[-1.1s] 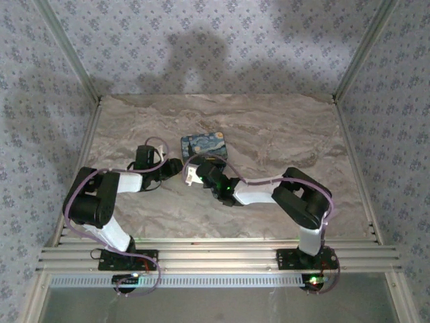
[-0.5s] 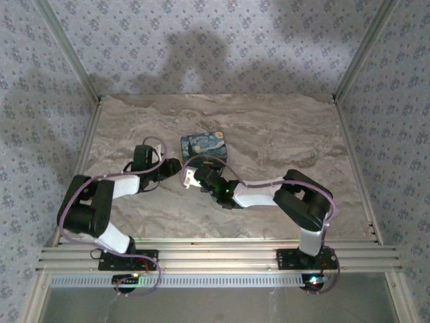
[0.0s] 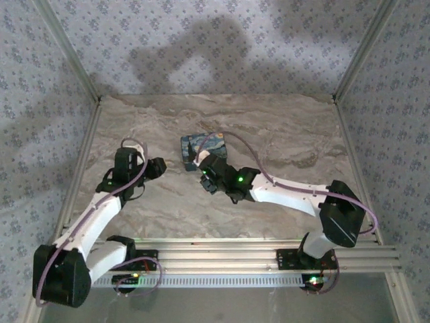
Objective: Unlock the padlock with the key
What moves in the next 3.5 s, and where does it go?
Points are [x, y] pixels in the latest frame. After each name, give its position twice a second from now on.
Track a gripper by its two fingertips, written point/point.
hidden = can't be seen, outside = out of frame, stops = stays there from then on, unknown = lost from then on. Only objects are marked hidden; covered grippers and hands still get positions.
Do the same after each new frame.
small blue padlock with key: [204, 182] [207, 192] [210, 202] stops
robot's left gripper: [155, 166]/[164, 163] [152, 174]/[163, 170] [152, 176]/[164, 172] [142, 169]/[163, 163] [122, 153]/[147, 152] [116, 164]/[139, 160] [119, 157]/[141, 153] [120, 156]/[142, 153]
robot's right gripper: [206, 176]/[209, 173] [208, 197]/[211, 196] [208, 192]/[220, 191] [231, 166]/[257, 165] [288, 165]/[314, 169] [298, 161]/[322, 167] [292, 157]/[315, 161] [292, 151]/[316, 154]

